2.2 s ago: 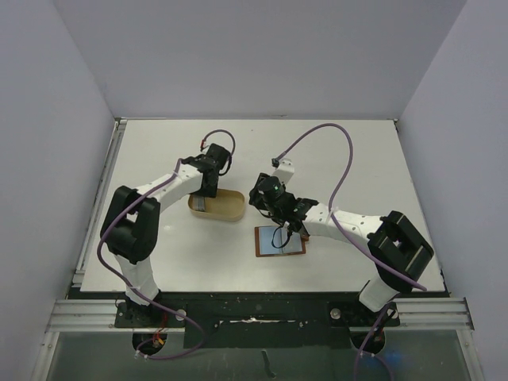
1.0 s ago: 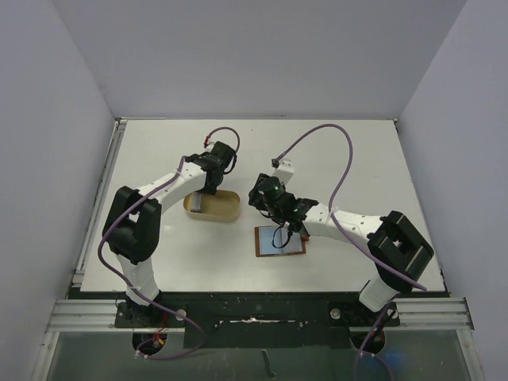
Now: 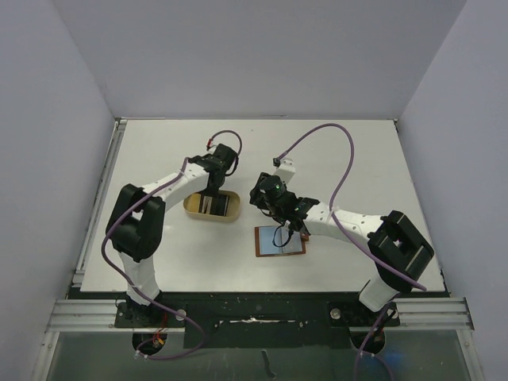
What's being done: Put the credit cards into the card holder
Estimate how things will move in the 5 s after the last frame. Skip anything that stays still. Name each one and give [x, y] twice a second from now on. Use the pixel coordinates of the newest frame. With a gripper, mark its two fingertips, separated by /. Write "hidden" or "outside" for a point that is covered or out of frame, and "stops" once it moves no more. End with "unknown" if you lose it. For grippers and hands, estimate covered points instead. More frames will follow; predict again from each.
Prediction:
robot's left gripper: [196, 191]/[203, 193] [199, 194]/[207, 196] [199, 200]/[209, 202] [207, 201]/[208, 201] [208, 196]/[208, 196] [209, 196]/[209, 196] [210, 197]/[210, 197] [206, 195]/[206, 195] stops

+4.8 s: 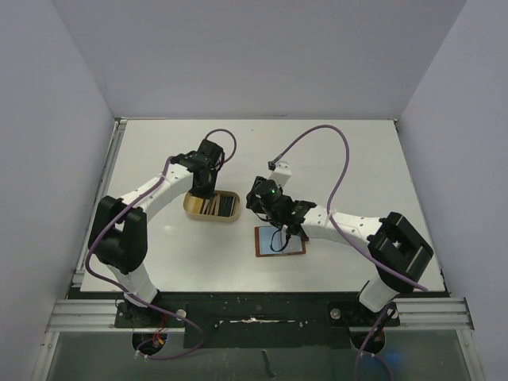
robot's left gripper: [205, 197]/[205, 197] [201, 196]/[208, 198] [177, 192]/[188, 192] [169, 202]/[173, 200] [171, 206]/[174, 204] [178, 206]/[181, 204] [179, 205]/[182, 203] stops
robot's right gripper: [248, 196]/[255, 197] [248, 196]/[255, 197] [232, 195]/[243, 196] [210, 200]/[228, 200] [211, 202]/[234, 202] [202, 198]/[223, 201] [193, 198]/[211, 201] [189, 198]/[205, 201] [191, 198]/[203, 201] [190, 197]/[199, 199] [193, 199]/[198, 200]

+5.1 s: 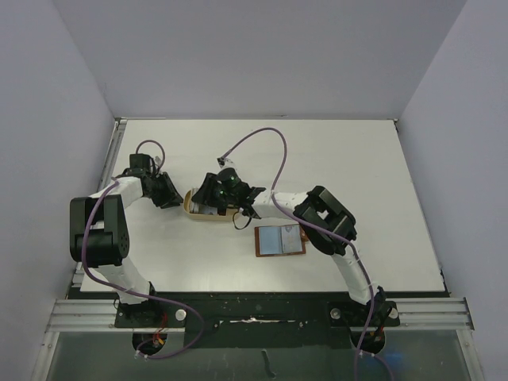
tan oval card tray: [212, 205] [209, 201] [209, 201] [209, 201] [209, 201] [209, 201] [208, 201] [207, 201] [203, 200] stops
robot's left gripper: [181, 203]/[184, 202] [177, 199]/[180, 197] [172, 187]/[176, 185] [183, 191]/[187, 189] [184, 197]/[188, 195] [183, 198]/[184, 198] [183, 199]/[184, 198] [185, 198]/[187, 197] stops

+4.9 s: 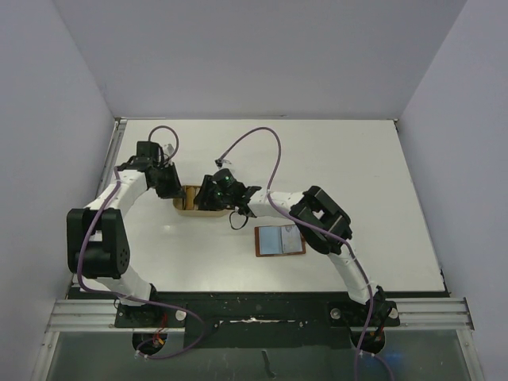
gold credit card: [183, 198] [187, 196] [187, 199] [188, 199] [190, 199] [190, 198] [194, 186] [232, 205] [253, 209] [266, 210] [278, 214]
robot's left gripper: [186, 196]/[186, 196] [183, 194]/[183, 194] [187, 198]/[187, 198] [182, 198]/[182, 198] [188, 200]/[188, 200] [192, 199]/[192, 199] [193, 189]/[193, 189] [229, 205]/[229, 205] [250, 211]/[250, 211] [257, 211]/[257, 211] [253, 221]/[255, 220]
robot's right gripper: [195, 200]/[202, 202] [211, 194]/[221, 196] [215, 194]/[226, 196] [214, 191]/[226, 193] [215, 191]/[227, 193] [216, 192]/[227, 194] [233, 186]/[246, 186] [264, 216]/[275, 216] [263, 203]/[272, 205] [267, 207]/[268, 207] [282, 211]/[282, 211]

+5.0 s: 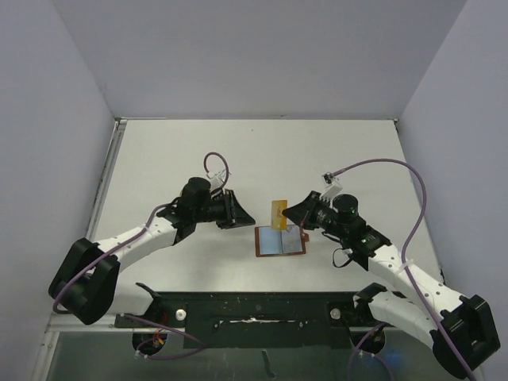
gold credit card: [279, 214] [287, 224] [287, 236] [288, 237] [290, 240] [290, 239] [290, 239] [289, 238] [288, 239] [285, 240] [282, 239]
robot's left gripper: [253, 222]/[255, 222] [259, 238]/[259, 238] stops
robot's right gripper: [284, 211]/[284, 211] [291, 227]/[291, 227] [290, 233]/[290, 233] [291, 232]/[291, 232] [293, 236]/[293, 236] [294, 235]/[294, 235] [294, 235]/[294, 235] [292, 235]/[292, 235] [293, 237]/[293, 237] [289, 239]/[289, 239] [283, 236]/[285, 237]

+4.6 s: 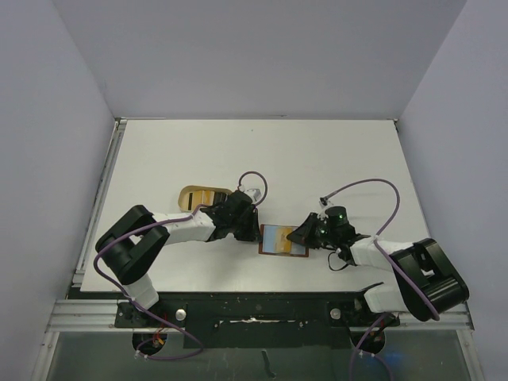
robot's left gripper: [262, 239]/[262, 239] [263, 240]/[263, 240] [263, 240]/[263, 240] [263, 236]/[266, 236] [270, 237]/[275, 237] [270, 237]/[275, 237] [264, 235]/[270, 235] stops
robot's right gripper: [288, 238]/[288, 238] [280, 235]/[284, 237] [280, 232]/[292, 236] [292, 233]/[298, 235] [286, 237]/[289, 238] [284, 238]/[284, 238] stops

